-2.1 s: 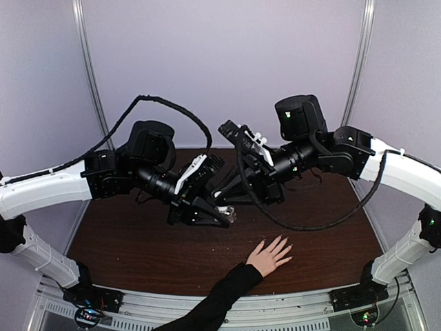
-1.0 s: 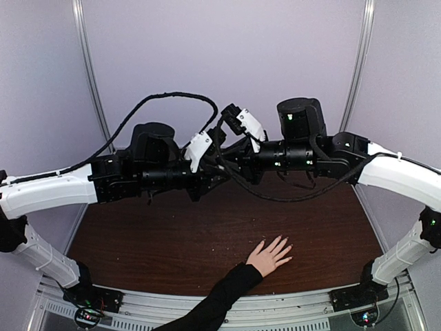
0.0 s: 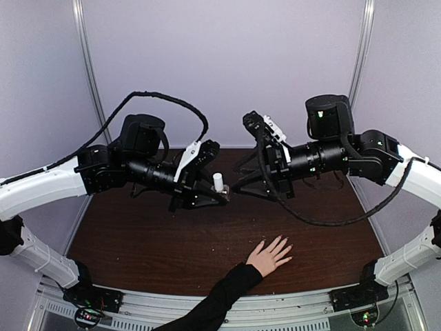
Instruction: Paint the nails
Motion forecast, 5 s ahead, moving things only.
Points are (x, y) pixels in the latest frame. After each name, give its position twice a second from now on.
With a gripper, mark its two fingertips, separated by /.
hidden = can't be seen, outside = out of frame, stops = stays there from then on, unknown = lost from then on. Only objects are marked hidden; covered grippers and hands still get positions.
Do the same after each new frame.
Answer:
clear nail polish bottle: (221, 194) (219, 201) (217, 208) (215, 212) (217, 218) (216, 225) (217, 228) (220, 230) (220, 229) (220, 224) (220, 203)
white nail polish brush cap: (218, 182) (215, 189) (213, 195) (211, 199) (213, 204) (212, 210) (213, 213) (216, 215) (216, 215) (215, 210) (216, 190)
robot's left gripper: (227, 194)/(226, 202) (225, 205)/(222, 213) (223, 210)/(220, 218) (221, 215)/(217, 223) (224, 221)/(219, 229) (223, 228)/(217, 236) (226, 232)/(220, 240) (226, 232)/(220, 239) (227, 231)/(221, 239) (226, 225)/(221, 233) (226, 204)/(225, 211)
robot's right gripper: (233, 188)/(233, 170) (235, 195)/(232, 177) (236, 198)/(232, 179) (236, 198)/(232, 180) (233, 201)/(228, 183) (228, 203)/(220, 186) (219, 217)/(210, 203) (217, 216)/(210, 207) (215, 216)/(210, 209) (212, 211)/(210, 207) (212, 194)/(211, 189)

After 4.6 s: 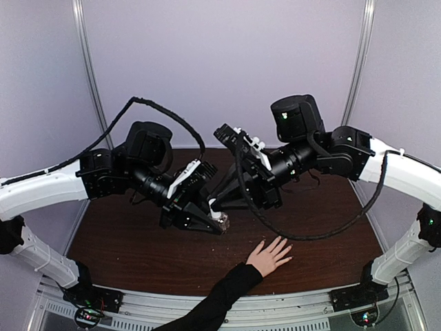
clear nail polish bottle: (219, 221) (220, 197) (221, 178) (222, 170) (221, 168) (221, 191) (226, 202) (228, 203) (226, 200) (223, 184) (222, 172)
white nail polish brush cap: (214, 208) (216, 184) (219, 165) (219, 159) (217, 159) (215, 180) (221, 190) (222, 190) (221, 186) (220, 171) (219, 161)
robot's left gripper: (226, 221)/(222, 229) (226, 199)/(225, 207) (226, 174)/(229, 180) (229, 169)/(234, 174) (225, 163)/(228, 169) (226, 196)/(224, 204) (234, 206)/(230, 213) (234, 206)/(231, 213) (234, 203)/(231, 210) (230, 183)/(230, 190) (227, 171)/(230, 176)
robot's right gripper: (212, 209)/(210, 204) (212, 190)/(212, 185) (216, 165)/(218, 161) (222, 160)/(225, 157) (236, 163)/(243, 150) (231, 188)/(229, 173) (226, 197)/(221, 184) (224, 199)/(219, 189) (221, 193)/(219, 189) (218, 176)/(218, 172) (223, 163)/(225, 160)

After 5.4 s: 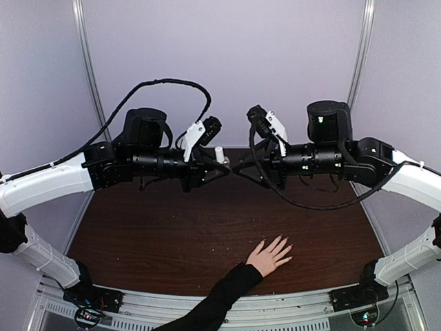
clear nail polish bottle: (222, 164) (227, 189) (231, 199) (230, 195) (226, 177) (222, 166) (220, 169) (225, 194) (229, 196) (226, 178) (228, 178)
white nail polish brush cap: (219, 154) (223, 176) (226, 184) (226, 179) (224, 163) (225, 156) (221, 158) (225, 180) (227, 182) (225, 164) (228, 165)
robot's left gripper: (225, 166)/(228, 172) (232, 192)/(230, 199) (238, 201)/(235, 208) (236, 198)/(234, 205) (230, 173)/(231, 179) (225, 167)/(228, 172) (224, 167)/(226, 174) (230, 193)/(228, 200) (234, 198)/(232, 205) (230, 182)/(230, 189) (226, 168)/(228, 175)
robot's right gripper: (233, 170)/(239, 159) (231, 185)/(230, 171) (223, 191)/(220, 182) (220, 187)/(219, 183) (221, 163)/(223, 159) (226, 158)/(229, 155) (236, 167)/(242, 153) (231, 182)/(229, 166) (223, 186)/(222, 182) (221, 172)/(221, 167) (229, 165)/(235, 151)

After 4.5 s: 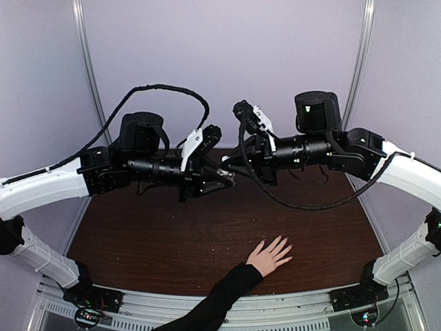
clear nail polish bottle: (225, 177) (228, 179) (231, 181) (230, 183) (235, 180) (239, 179) (232, 199) (230, 209) stops
white nail polish brush cap: (225, 163) (228, 165) (231, 168) (232, 169) (238, 166) (243, 168) (235, 190) (232, 201) stops
robot's left gripper: (228, 175)/(230, 182) (227, 171)/(229, 177) (234, 181)/(235, 188) (233, 185)/(234, 191) (231, 178)/(233, 201) (205, 171)/(215, 194) (174, 159)/(192, 174) (171, 160)/(191, 174) (171, 160)/(191, 174) (171, 163)/(191, 175) (159, 172)/(180, 172)
robot's right gripper: (222, 165)/(223, 161) (231, 164)/(236, 150) (227, 171)/(230, 161) (228, 172)/(229, 168) (232, 168)/(233, 164) (243, 163)/(246, 161) (230, 190)/(233, 188) (228, 201)/(231, 199) (226, 204)/(230, 200) (219, 206)/(236, 190) (237, 167)/(258, 154)

